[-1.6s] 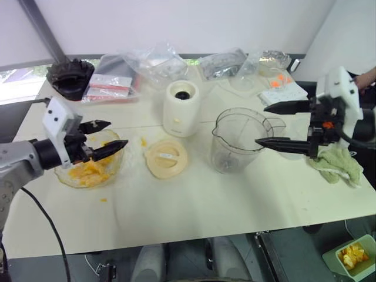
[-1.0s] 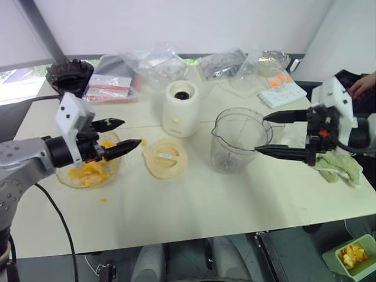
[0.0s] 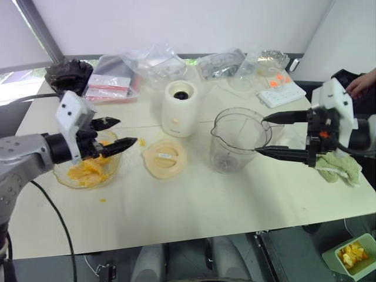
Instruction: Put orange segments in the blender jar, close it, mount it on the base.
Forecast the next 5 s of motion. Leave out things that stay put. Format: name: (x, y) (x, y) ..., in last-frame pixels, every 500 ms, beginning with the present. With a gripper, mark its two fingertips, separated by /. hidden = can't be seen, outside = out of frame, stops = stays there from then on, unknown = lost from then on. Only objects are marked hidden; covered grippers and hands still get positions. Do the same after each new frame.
orange segments: (89, 168) (90, 168) (91, 168) (91, 167) (91, 167) (91, 167) (91, 167) (92, 166) (92, 143) (92, 115) (98, 82)
left gripper: (137, 139)/(120, 121) (120, 145)/(108, 135) (102, 152)/(96, 148) (106, 152)/(98, 149) (103, 156)/(93, 151) (109, 158)/(94, 153) (106, 164)/(88, 159) (96, 166)/(90, 162) (95, 142)/(90, 139) (95, 112)/(90, 110) (101, 78)/(96, 77)

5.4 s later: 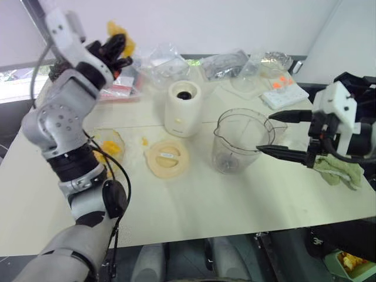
orange segments: (121, 39) (226, 31) (259, 75) (242, 106) (233, 152) (231, 162) stops
left gripper: (125, 35)/(119, 36) (233, 24)/(227, 22) (267, 75)/(260, 72) (256, 120)/(242, 105) (259, 140)/(258, 115) (253, 111)/(244, 91) (226, 113)/(212, 96) (216, 122)/(200, 105) (208, 129)/(191, 113) (207, 128)/(189, 113) (205, 127)/(187, 112)
right gripper: (256, 147)/(268, 117) (263, 153)/(281, 125) (271, 158)/(294, 130) (272, 162)/(298, 134) (279, 172)/(308, 146) (289, 171)/(321, 152) (304, 152)/(335, 142) (316, 149)/(344, 149) (324, 148)/(347, 147) (320, 149)/(340, 146) (320, 148)/(336, 144)

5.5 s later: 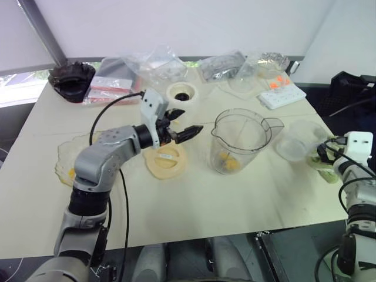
translucent measuring cup: (302, 140) (304, 139) (307, 139) (312, 110) (317, 85) (296, 100) (287, 105) (283, 107) (298, 93) (315, 113) (308, 126)
left gripper: (203, 126)/(185, 111) (202, 126)/(184, 111) (201, 126)/(183, 110) (197, 143)/(180, 126) (198, 146)/(182, 130) (198, 147)/(182, 130) (199, 148)/(183, 131) (199, 148)/(183, 131) (199, 148)/(183, 131) (198, 148)/(182, 131) (195, 147)/(179, 129)
right gripper: (319, 146)/(332, 141) (322, 142)/(331, 137) (327, 136)/(331, 133) (336, 113)/(341, 109) (349, 80)/(354, 78) (326, 82)/(331, 78) (314, 82)/(318, 78) (308, 84)/(313, 79) (326, 78)/(331, 75) (336, 114)/(341, 111) (324, 129)/(330, 128)

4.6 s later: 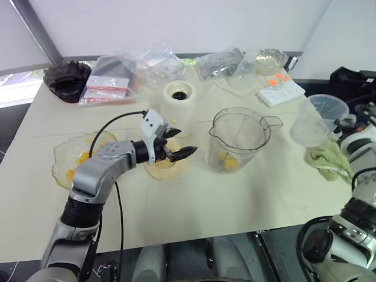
translucent measuring cup: (318, 119) (306, 128) (305, 130) (309, 133) (313, 137) (316, 139) (317, 140) stops
left gripper: (197, 147)/(182, 130) (194, 146)/(178, 129) (193, 146)/(177, 129) (193, 145)/(177, 129) (193, 145)/(177, 128) (189, 145)/(175, 127) (172, 148)/(164, 127) (161, 144)/(161, 135) (167, 154)/(167, 144) (170, 164)/(173, 154) (172, 162)/(173, 154)
right gripper: (337, 123)/(342, 120) (320, 131)/(327, 130) (317, 132)/(329, 126) (322, 138)/(337, 129) (328, 145)/(343, 136) (329, 149)/(346, 140) (311, 137)/(338, 129) (294, 135)/(326, 129) (292, 135)/(325, 129) (291, 135)/(324, 130) (287, 143)/(319, 139)

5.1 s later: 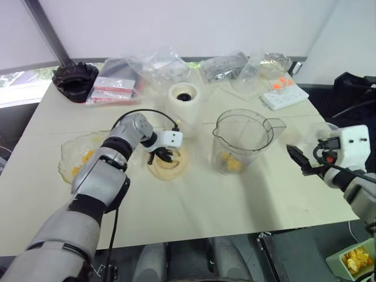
orange segments: (231, 162) (231, 162) (231, 162) (223, 159) (208, 157) (201, 157) (199, 159) (197, 160) (197, 161) (200, 161) (203, 161)
clear blender jar: (239, 141) (239, 141) (239, 141) (232, 138) (215, 133) (205, 133) (202, 134) (199, 136) (198, 138) (201, 139) (203, 139)
beige blender lid: (168, 160) (170, 153) (172, 145) (182, 104) (200, 84) (208, 118) (202, 121) (197, 125) (196, 128) (200, 127) (202, 124)
left gripper: (172, 162)/(173, 155) (174, 154)/(174, 147) (176, 145)/(175, 137) (186, 104)/(182, 95) (204, 84)/(199, 73) (213, 119)/(212, 108) (207, 122)/(207, 112) (201, 127)/(203, 117) (202, 130)/(202, 120) (207, 127)/(205, 117) (208, 124)/(205, 116)
right gripper: (287, 145)/(318, 140) (274, 143)/(301, 139) (259, 138)/(283, 135) (249, 128)/(264, 126) (235, 127)/(243, 125) (226, 128)/(232, 124) (224, 129)/(230, 126) (222, 131)/(227, 127) (221, 133)/(227, 129) (224, 133)/(230, 129) (226, 131)/(231, 127)

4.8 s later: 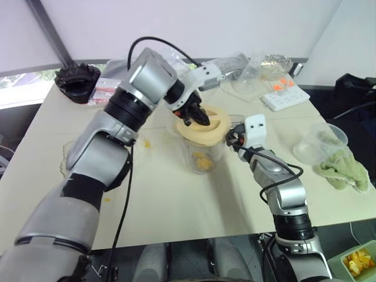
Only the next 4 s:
orange segments: (203, 161) (203, 161) (201, 160) (210, 134) (225, 89) (186, 66) (175, 88) (172, 90) (170, 89)
clear blender jar: (203, 139) (203, 139) (201, 139) (214, 108) (236, 56) (191, 32) (175, 58) (170, 60) (166, 61)
beige blender lid: (202, 126) (201, 122) (200, 124) (216, 87) (242, 24) (197, 6) (174, 27) (167, 31) (160, 30)
translucent measuring cup: (320, 144) (320, 143) (315, 139) (314, 138) (314, 138) (312, 137) (310, 136) stops
left gripper: (209, 125)/(206, 116) (207, 123)/(203, 116) (218, 89)/(211, 83) (195, 109)/(183, 101) (176, 135)/(159, 123) (176, 140)/(159, 129) (171, 142)/(153, 132) stops
right gripper: (226, 132)/(231, 127) (226, 130)/(231, 126) (225, 130)/(230, 126) (241, 99)/(247, 94) (269, 47)/(274, 42) (223, 22)/(228, 19) (200, 50)/(205, 46) (194, 56)/(202, 50) (189, 72)/(202, 61)

